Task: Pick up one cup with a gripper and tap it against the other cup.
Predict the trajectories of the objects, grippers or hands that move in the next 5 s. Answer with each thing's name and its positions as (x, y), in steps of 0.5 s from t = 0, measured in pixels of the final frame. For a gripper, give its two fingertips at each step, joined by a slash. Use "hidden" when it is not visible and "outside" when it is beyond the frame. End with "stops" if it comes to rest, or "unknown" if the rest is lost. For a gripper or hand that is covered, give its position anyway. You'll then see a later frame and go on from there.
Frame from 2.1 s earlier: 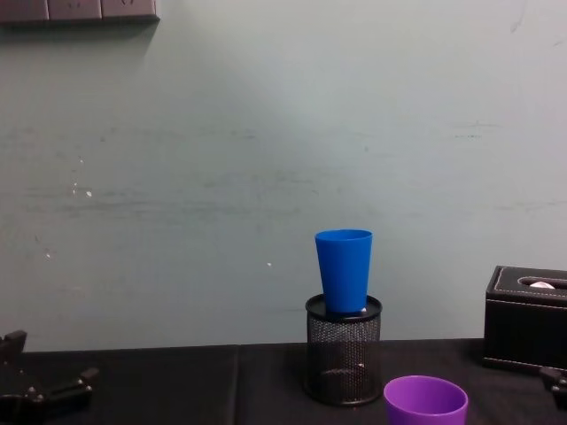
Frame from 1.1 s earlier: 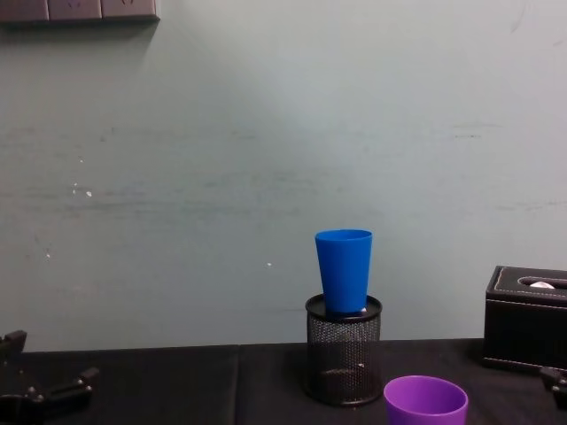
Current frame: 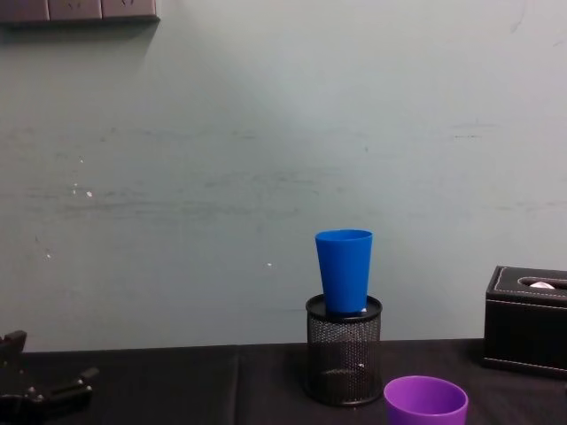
robot's right gripper: outside outside outside outside/(536, 406) outside/(507, 413) outside/(486, 404) outside/(467, 396) outside/(450, 395) (382, 423)/(436, 387) stops

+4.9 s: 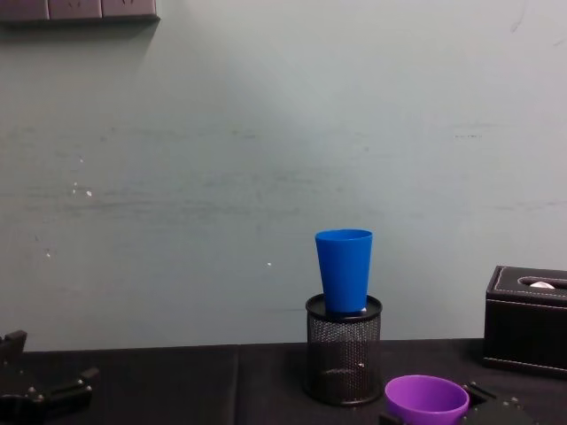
purple plastic cup: (425, 423) (426, 423) (426, 423) (426, 423) (429, 415) (431, 408) (432, 393) (434, 355) (431, 313) (429, 289) (428, 277)
robot's right gripper: (381, 423)/(434, 388) (387, 418)/(428, 391) (387, 418)/(428, 391) (387, 418)/(428, 391) (387, 409)/(427, 380) (391, 399)/(432, 370) (391, 386)/(432, 358) (396, 342)/(438, 317) (393, 296)/(437, 275) (390, 274)/(437, 254) (390, 260)/(437, 241)

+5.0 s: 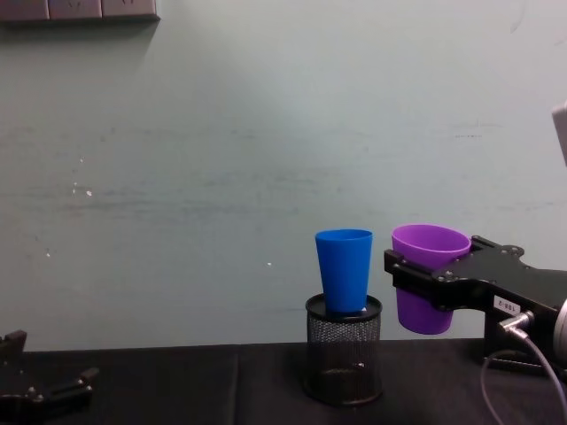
purple plastic cup: (428, 277) (426, 278) (426, 278) (425, 277) (420, 269) (415, 261) (398, 249) (387, 246) (379, 245) (374, 242) (372, 241)
robot's right gripper: (390, 260)/(437, 241) (388, 260)/(434, 243) (388, 261)/(435, 243) (388, 260)/(435, 242) (388, 258)/(435, 241) (380, 241)/(426, 229) (363, 228)/(407, 220) (354, 225)/(397, 216) (346, 224)/(390, 215) (342, 223)/(385, 214) (341, 222)/(383, 213)

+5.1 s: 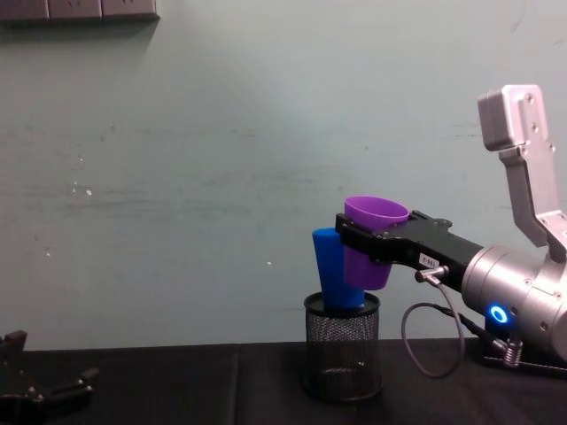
purple plastic cup: (372, 241) (378, 241) (389, 245) (408, 253) (423, 259) (422, 259) (421, 258) (421, 258) (425, 267) (433, 282) (443, 302)
robot's right gripper: (341, 222)/(384, 213) (346, 221)/(389, 212) (355, 226)/(398, 216) (372, 233)/(417, 221) (387, 239)/(432, 227) (386, 238)/(430, 226) (385, 238)/(430, 226) (385, 238)/(430, 225) (384, 243)/(430, 230) (398, 257)/(446, 241) (405, 280)/(454, 263)

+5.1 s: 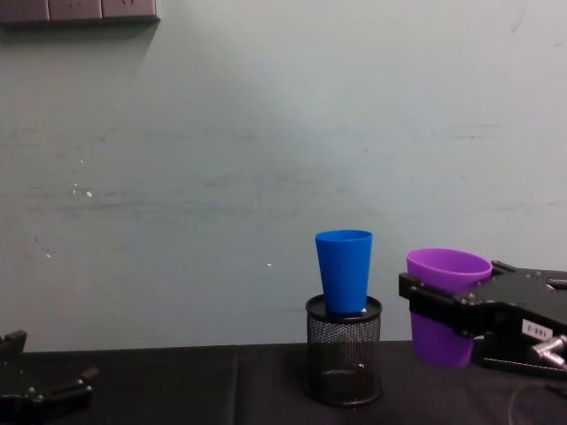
purple plastic cup: (446, 305) (443, 337) (444, 370) (444, 395) (443, 413) (440, 419) (437, 422) (433, 423) stops
robot's right gripper: (404, 284)/(453, 267) (400, 316)/(448, 297) (401, 346)/(448, 326) (403, 379)/(450, 358) (403, 394)/(449, 372) (399, 416)/(445, 393) (392, 415)/(438, 391) (393, 413)/(438, 390) (385, 418)/(447, 387) (386, 413)/(447, 382) (386, 387)/(448, 358)

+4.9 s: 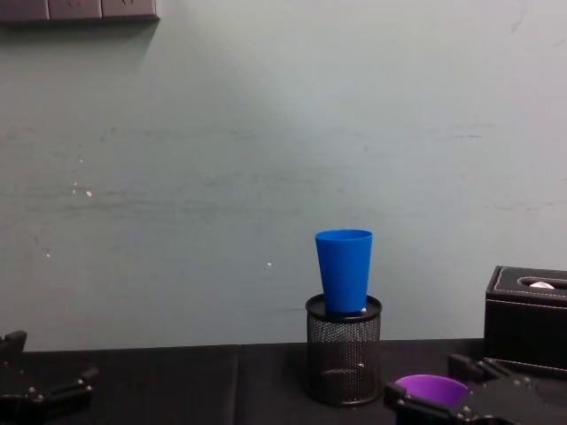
robot's right gripper: (386, 393)/(448, 363) (387, 357)/(450, 332) (389, 329)/(453, 305) (389, 331)/(453, 308) (399, 327)/(464, 305) (434, 326)/(500, 305) (471, 328)/(541, 311) (489, 354)/(559, 337) (491, 380)/(560, 362) stops

